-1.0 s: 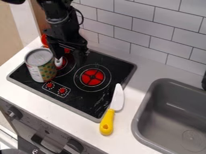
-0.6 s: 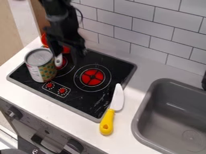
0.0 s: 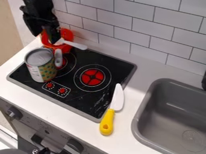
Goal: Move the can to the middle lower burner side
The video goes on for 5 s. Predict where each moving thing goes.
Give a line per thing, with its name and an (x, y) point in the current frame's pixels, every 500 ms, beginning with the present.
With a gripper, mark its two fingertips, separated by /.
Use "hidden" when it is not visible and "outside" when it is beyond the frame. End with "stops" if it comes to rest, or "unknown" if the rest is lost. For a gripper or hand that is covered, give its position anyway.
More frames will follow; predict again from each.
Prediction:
green-dotted can with gray lid: (41, 65) (41, 65) (41, 65) (41, 65) (40, 67) (38, 69) (34, 74) (29, 78) (30, 82) (32, 87) (36, 91)
black robot gripper: (36, 36)/(52, 44) (24, 35)/(44, 36) (22, 39)/(43, 38) (21, 45)/(43, 41) (21, 52)/(43, 48) (21, 60)/(43, 54) (17, 65)/(41, 59) (13, 71)/(40, 64) (14, 75)/(40, 67) (15, 79)/(41, 70) (19, 83)/(45, 74)

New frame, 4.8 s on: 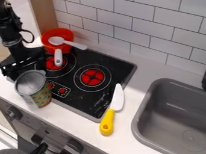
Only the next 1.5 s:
green-dotted can with gray lid: (33, 89) (39, 94) (44, 97) (46, 98)
black robot gripper: (16, 82)/(42, 72) (24, 85)/(51, 76) (30, 84)/(58, 73) (31, 71)/(62, 61)

